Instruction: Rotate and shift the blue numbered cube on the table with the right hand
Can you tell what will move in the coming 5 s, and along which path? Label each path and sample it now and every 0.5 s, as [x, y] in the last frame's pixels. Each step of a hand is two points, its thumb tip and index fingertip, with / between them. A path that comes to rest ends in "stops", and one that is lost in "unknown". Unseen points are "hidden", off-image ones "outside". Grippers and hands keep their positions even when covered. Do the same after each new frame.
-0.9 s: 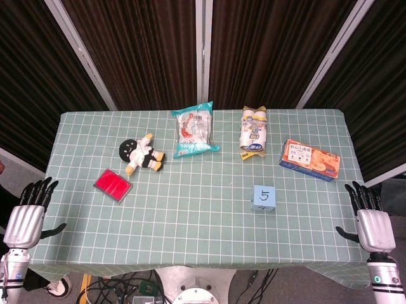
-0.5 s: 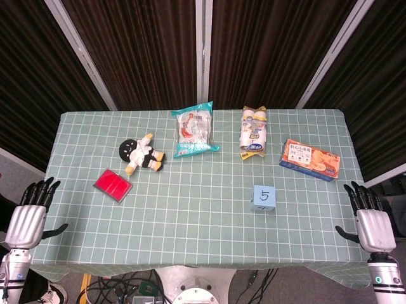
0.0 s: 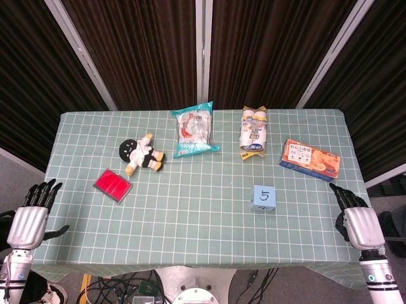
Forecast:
blue numbered cube: [263, 198] [263, 198] [263, 198] [262, 199] [254, 197] [245, 194] [239, 191] [236, 191] [236, 191] [236, 191] [239, 189]
left robot hand: [69, 226]/[62, 183] [69, 227]/[62, 184] [68, 227]/[61, 184] [67, 228]/[60, 185] [67, 228]/[60, 185] [65, 228]/[57, 185] [61, 227]/[53, 184] [60, 227]/[52, 184] [61, 227]/[54, 183] stops
right robot hand: [347, 239]/[331, 184] [337, 243]/[315, 191] [320, 245]/[294, 199] [304, 244]/[277, 205] [289, 243]/[260, 206] [274, 238]/[244, 203] [259, 227]/[229, 195] [251, 219]/[222, 190] [251, 214]/[221, 187] [252, 212]/[222, 187] [254, 208]/[227, 182]

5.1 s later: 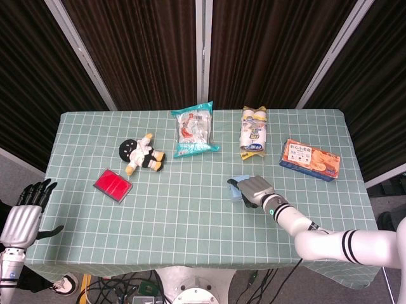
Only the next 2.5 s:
right robot hand: [255, 206]/[228, 181] [256, 204]/[230, 178] [259, 202]/[232, 176] [266, 202]/[240, 171] [311, 207]/[291, 159] [325, 227]/[323, 182]

